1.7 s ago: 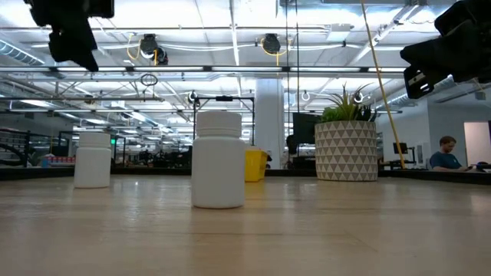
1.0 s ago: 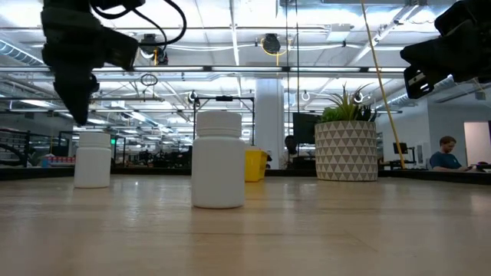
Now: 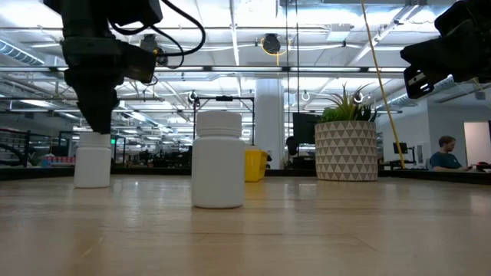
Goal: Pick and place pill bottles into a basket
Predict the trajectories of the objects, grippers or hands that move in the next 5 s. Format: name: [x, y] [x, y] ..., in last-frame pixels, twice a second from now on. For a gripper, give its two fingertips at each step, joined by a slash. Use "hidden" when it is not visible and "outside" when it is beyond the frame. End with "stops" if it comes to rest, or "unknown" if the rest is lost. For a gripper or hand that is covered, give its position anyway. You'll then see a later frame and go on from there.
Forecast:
white pill bottle: [93, 160] [93, 160] [112, 145] [161, 107] [202, 86] hidden hidden hidden hidden hidden hidden
robot's left gripper: [109, 145]/[107, 135] [101, 153]/[99, 147] [102, 151]/[99, 148] [155, 114]/[155, 108] [198, 78]/[203, 72] [221, 115]/[225, 113] [228, 135]/[233, 134] [232, 141]/[238, 141] [233, 145]/[237, 145] [225, 145]/[229, 145] [220, 109]/[227, 104]

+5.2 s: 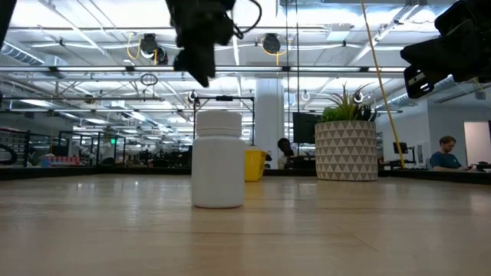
white pill bottle: [218, 159] [218, 159] [218, 159] [218, 159] [218, 159] [218, 159] [220, 160] [226, 160] [230, 156] [227, 144] [224, 132]
robot's left gripper: [208, 88]/[214, 79] [195, 54]/[192, 25] [206, 88]/[195, 52] [232, 97]/[225, 57] [227, 127]/[217, 102] [229, 143]/[218, 126] [226, 149]/[217, 135] [233, 146]/[230, 138] [225, 149]/[223, 143] [224, 121]/[225, 116] [217, 119]/[221, 117]

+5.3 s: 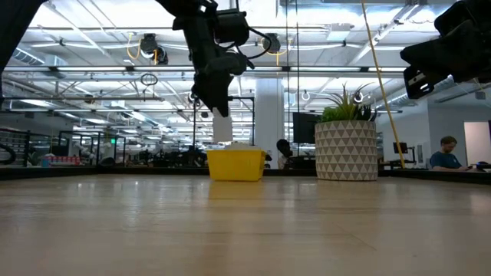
white pill bottle: [222, 124] [226, 127] [230, 140] [233, 153] [236, 161] stops
robot's left gripper: [222, 119]/[226, 117] [226, 122]/[230, 120] [230, 131]/[235, 129] [230, 149]/[236, 149] [234, 150]/[240, 151] [230, 150]/[237, 151] [206, 132]/[212, 133] [183, 61]/[184, 47] [138, 13]/outside outside outside

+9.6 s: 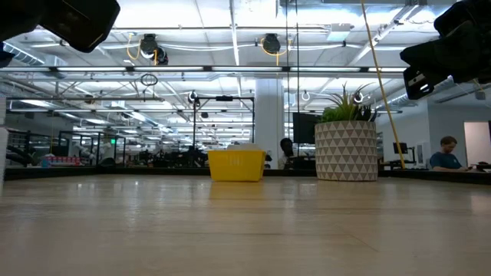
white pill bottle: [0, 157] [11, 157] [91, 153] [160, 123] [206, 99] [221, 109] [217, 129] [215, 131] [220, 133] [220, 147] [225, 159]
robot's left gripper: outside outside/[6, 141] [79, 147]/[95, 141] [164, 105]/[183, 93] [199, 98]/[214, 89] [215, 106]/[227, 97] [216, 127]/[227, 122] [201, 129]/[210, 126] [209, 128]/[217, 125] [204, 145]/[212, 144] [210, 145]/[223, 142]

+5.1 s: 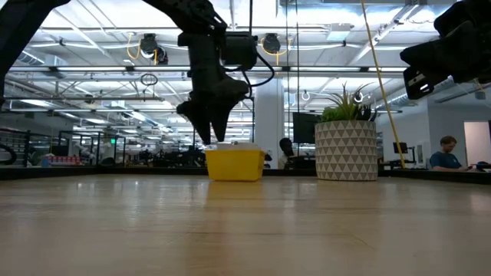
robot's left gripper: [209, 145]/[222, 142] [210, 135]/[214, 133] [232, 106]/[232, 106] [180, 89]/[180, 89] [121, 136]/[117, 132] [123, 95]/[117, 90] [115, 51]/[108, 45] [101, 58]/[93, 53] [107, 64]/[99, 59] stops
robot's right gripper: [405, 60]/[403, 61] [405, 60]/[403, 61] [405, 60]/[403, 61] [405, 59]/[403, 61] [405, 60]/[403, 61] [405, 60]/[403, 61] [405, 60]/[403, 61] [405, 59]/[404, 60] [406, 48]/[404, 49] [407, 55]/[405, 57] [407, 57]/[405, 58]

